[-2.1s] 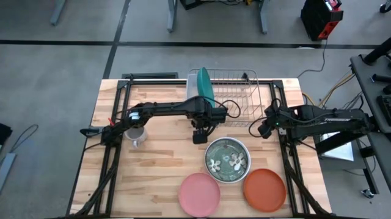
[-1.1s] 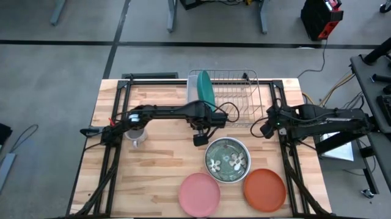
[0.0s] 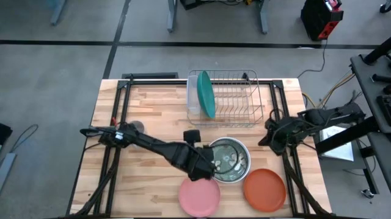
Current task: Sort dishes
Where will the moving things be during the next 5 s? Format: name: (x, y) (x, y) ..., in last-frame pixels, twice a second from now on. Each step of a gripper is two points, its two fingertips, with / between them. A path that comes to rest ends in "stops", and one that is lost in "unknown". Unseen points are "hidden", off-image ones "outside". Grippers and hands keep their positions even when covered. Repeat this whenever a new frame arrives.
green floral plate: (227, 160) (227, 160) (227, 160) (227, 160) (228, 160) (228, 160) (229, 159) (229, 159) (222, 158) (201, 158) (181, 151)
left gripper: (197, 152)/(211, 155) (207, 164)/(219, 166) (211, 167)/(222, 171) (213, 167)/(222, 172) (214, 167)/(222, 172) (214, 168)/(222, 172) (216, 166)/(223, 171) (216, 159)/(225, 165) (204, 146)/(214, 158) (190, 121)/(194, 140) (173, 102)/(169, 120)
right gripper: (258, 144)/(260, 145) (256, 154)/(258, 157) (253, 157)/(257, 161) (250, 158)/(253, 163) (246, 158)/(250, 163) (243, 158)/(247, 163) (240, 157)/(244, 162) (239, 151)/(241, 154) (231, 150)/(233, 152) (212, 149)/(214, 152) (190, 144)/(192, 147)

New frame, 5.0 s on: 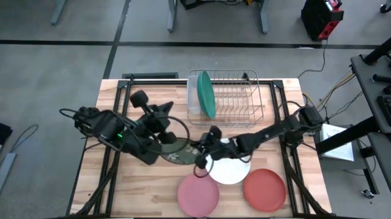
green floral plate: (181, 151) (175, 156) (172, 155) (173, 156) (175, 158) stops
left gripper: (173, 102)/(169, 120) (165, 95)/(159, 113) (164, 95)/(159, 113) (164, 95)/(159, 113) (164, 95)/(159, 113) (164, 95)/(159, 113) (169, 105)/(164, 121) (181, 127)/(177, 141) (197, 145)/(192, 159) (205, 152)/(199, 164) (211, 157)/(207, 167)
right gripper: (190, 144)/(192, 147) (181, 147)/(183, 149) (180, 147)/(181, 150) (181, 147)/(183, 150) (183, 148)/(185, 151) (184, 150)/(186, 153) (188, 148)/(190, 156) (207, 148)/(208, 157) (229, 149)/(229, 158) (239, 149)/(240, 158) (246, 149)/(247, 158)

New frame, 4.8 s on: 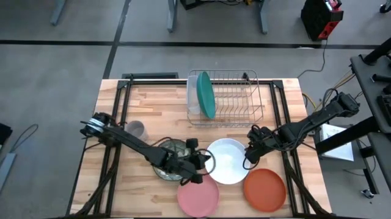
left gripper: (211, 156)/(204, 167) (210, 157)/(208, 168) (209, 158)/(207, 168) (208, 159)/(207, 168) (208, 160)/(207, 168) (209, 161)/(209, 168) (211, 161)/(211, 166) (215, 162)/(215, 165) (222, 160)/(221, 162) (220, 155)/(220, 157) (219, 151)/(219, 156)
right gripper: (245, 149)/(246, 158) (246, 150)/(247, 158) (246, 151)/(246, 158) (245, 151)/(245, 158) (242, 154)/(244, 159) (238, 158)/(242, 160) (236, 157)/(238, 159) (236, 153)/(237, 155) (234, 153)/(236, 155) (237, 147)/(239, 149) (240, 141)/(242, 145)

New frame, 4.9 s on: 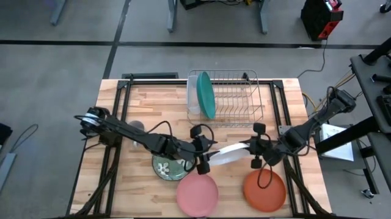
white plate: (229, 155) (230, 151) (231, 154) (231, 155) (229, 150) (227, 131) (223, 100) (220, 88) (216, 87) (219, 87) (222, 87)
left gripper: (219, 151)/(219, 153) (218, 151)/(220, 165) (221, 148)/(224, 160) (219, 151)/(221, 157) (215, 152)/(217, 155) (212, 140)/(215, 143) (212, 115)/(215, 117) (211, 102)/(215, 104) (210, 101)/(214, 102) (212, 99)/(217, 101) (216, 98)/(221, 100)
right gripper: (239, 142)/(242, 145) (240, 139)/(243, 144) (239, 143)/(243, 148) (236, 143)/(240, 149) (242, 138)/(242, 147) (246, 136)/(243, 146) (245, 140)/(245, 148) stops

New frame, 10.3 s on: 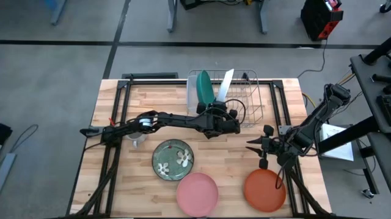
white plate: (224, 90) (224, 90) (223, 90) (222, 90) (223, 92) (220, 94) (217, 95) (215, 95) (215, 96) (218, 97) (221, 99)
left gripper: (218, 100)/(222, 101) (218, 100)/(222, 101) (218, 99)/(221, 100) (217, 98)/(221, 99) (217, 101)/(221, 102) (216, 104)/(221, 104) (215, 105)/(221, 105) (213, 107)/(221, 106) (212, 108)/(222, 107) (213, 109)/(224, 111) (215, 111)/(226, 114)

